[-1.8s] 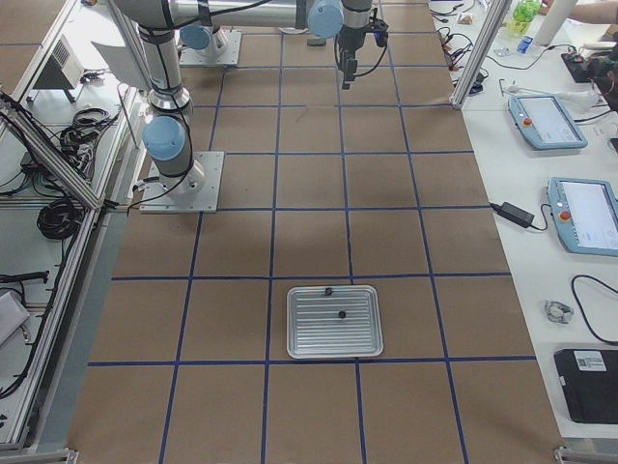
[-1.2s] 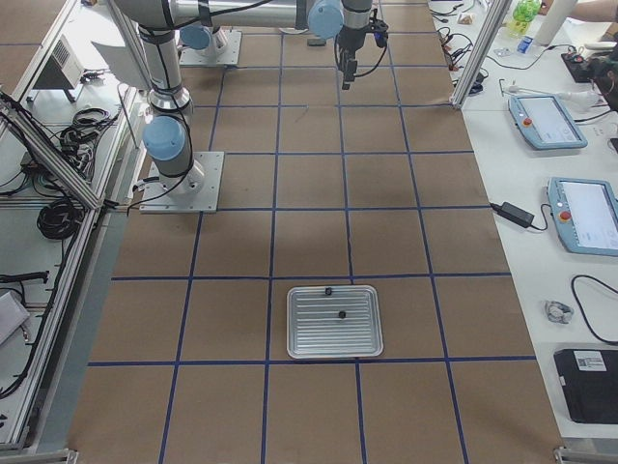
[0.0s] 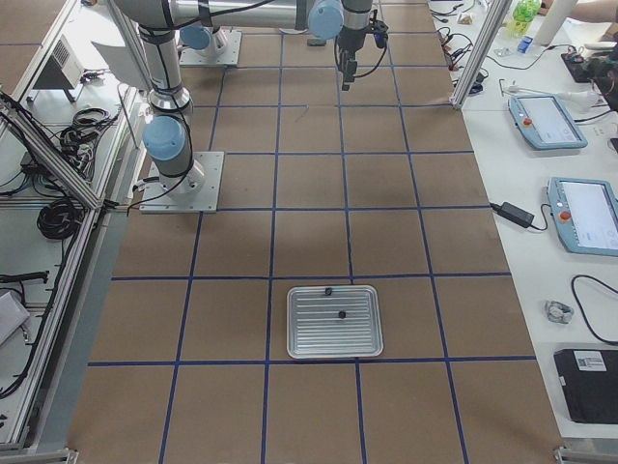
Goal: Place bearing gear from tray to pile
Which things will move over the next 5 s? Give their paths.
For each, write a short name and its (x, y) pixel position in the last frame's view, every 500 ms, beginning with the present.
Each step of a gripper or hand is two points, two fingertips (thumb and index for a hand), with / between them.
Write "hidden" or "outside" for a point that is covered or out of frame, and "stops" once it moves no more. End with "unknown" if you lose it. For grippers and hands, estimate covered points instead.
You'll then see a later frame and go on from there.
human hand: (546, 12)/(539, 9) (546, 12)/(539, 9) (546, 12)/(539, 9) (546, 12)/(539, 9) (546, 12)/(539, 9) (546, 12)/(539, 9) (546, 12)/(539, 9) (546, 12)/(539, 9) (556, 23)/(548, 20) (585, 57)/(573, 55) (586, 60)/(575, 57)
robot's right gripper: (341, 73)/(344, 91) (341, 73)/(344, 91) (341, 74)/(344, 91) (341, 74)/(344, 92) (341, 74)/(345, 92) (342, 75)/(345, 92) (345, 93)/(349, 113) (344, 126)/(350, 149) (334, 178)/(342, 205) (344, 244)/(354, 272) (348, 288)/(359, 317)

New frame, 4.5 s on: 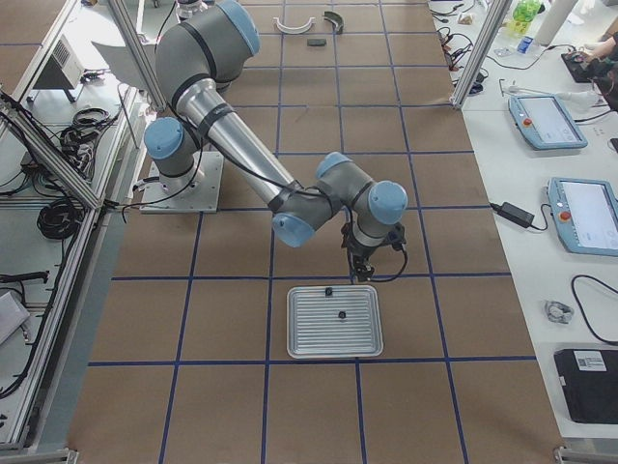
small black bearing gear: (342, 314) hidden hidden hidden hidden hidden (344, 315) (346, 312) (350, 273) (353, 210) (357, 148)
robot's right gripper: (345, 247)/(354, 275) (349, 289)/(359, 318) (341, 300)/(350, 330) (335, 304)/(342, 330) (336, 308)/(342, 326) (338, 308)/(342, 325) (340, 309)/(344, 323) (342, 313)/(344, 320) (352, 276)/(356, 283) (367, 202)/(370, 208) (358, 144)/(360, 149)

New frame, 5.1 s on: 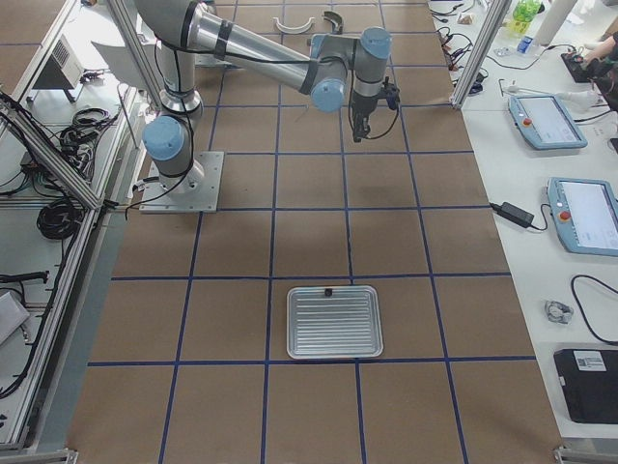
small black bearing gear: (357, 139) (339, 113) (322, 89) (319, 96) hidden hidden hidden hidden (319, 96) stops
robot's left gripper: outside outside outside outside outside outside/(333, 8) (328, 34)/(330, 47) (317, 66)/(319, 80) (314, 82)/(315, 96) (316, 89)/(317, 103) (318, 92)/(318, 104)
robot's right gripper: (355, 137)/(357, 142) (335, 97)/(335, 101) (321, 87)/(321, 91) (320, 87)/(320, 95) (336, 90)/(340, 106) (347, 125)/(356, 141) (345, 163)/(352, 186) (336, 194)/(348, 218) (320, 228)/(339, 251) (332, 268)/(357, 288) (334, 292)/(362, 306)

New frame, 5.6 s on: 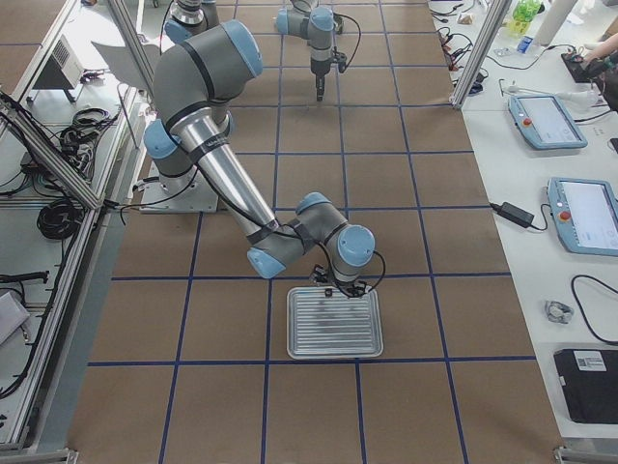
small black bearing gear: (320, 97) (322, 74) (325, 51) (328, 34) stops
small black bearing gear: (328, 291) (328, 291) (328, 291) (328, 291) (328, 291) (323, 291) (319, 292) (314, 292) (308, 291) stops
robot's left gripper: (319, 97)/(319, 100) (324, 87)/(324, 91) (326, 57)/(326, 60) (328, 33)/(326, 36) (330, 32)/(328, 35) (330, 33)/(327, 37) (332, 26)/(326, 36) (329, 24)/(325, 35) (326, 22)/(323, 33) (323, 1)/(320, 14) outside
robot's right gripper: (320, 286)/(348, 296) (319, 288)/(345, 295) (318, 289)/(342, 295) (318, 291)/(339, 297) (315, 292)/(335, 298) (320, 293)/(327, 295) (324, 294)/(324, 294) (324, 294)/(324, 294) (317, 291)/(331, 296) (311, 289)/(337, 297) (302, 285)/(327, 294)

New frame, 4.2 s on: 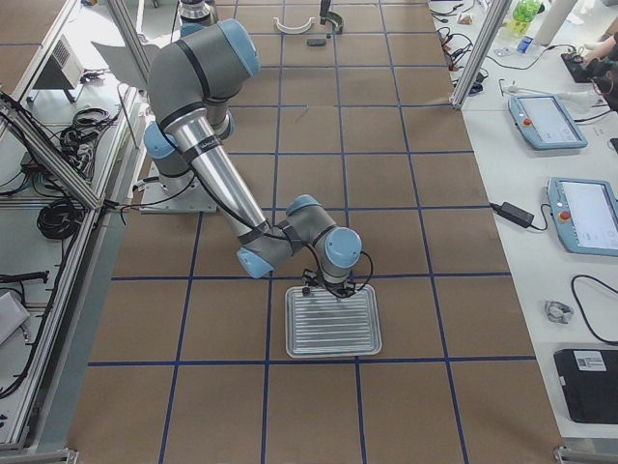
small black bearing gear: (305, 291) (305, 291) (305, 291) (305, 291) (305, 291) (305, 290) (306, 286) (306, 283) (308, 253) (318, 203) (329, 152)
robot's left gripper: (325, 14)/(322, 26) outside/(321, 4) outside outside stops
robot's right gripper: (313, 290)/(335, 297) (306, 288)/(332, 297) (299, 284)/(323, 293) (298, 286)/(319, 294) (296, 288)/(315, 296) (299, 290)/(309, 294) (300, 290)/(308, 293) (301, 287)/(308, 290) (308, 253)/(315, 257) (313, 201)/(318, 205) (328, 148)/(332, 151)

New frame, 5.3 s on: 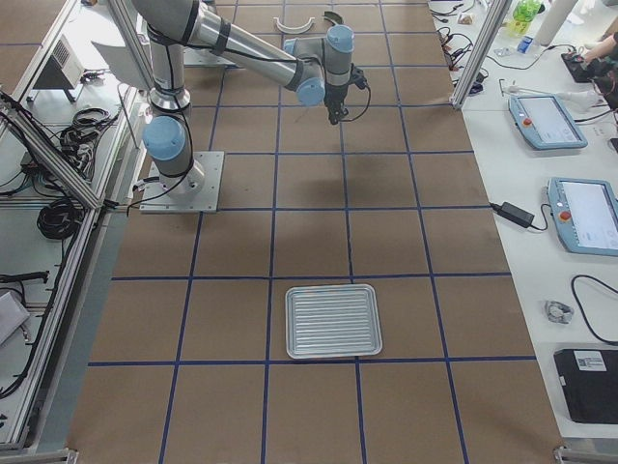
small black bearing gear: (333, 122) (325, 110) (317, 98) (313, 93) stops
robot's left gripper: outside outside outside outside outside (325, 26)/(324, 38) (319, 65)/(320, 77) (315, 83)/(315, 96) (310, 85)/(310, 99) (311, 87)/(311, 100) (313, 92)/(313, 99)
robot's right gripper: (331, 120)/(334, 124) (318, 93)/(319, 98) (308, 87)/(309, 92) (319, 81)/(322, 96) (342, 87)/(347, 104) (344, 91)/(350, 110) (340, 79)/(346, 98) (329, 69)/(333, 88) (328, 66)/(328, 85) (330, 68)/(329, 87) (338, 65)/(338, 84)

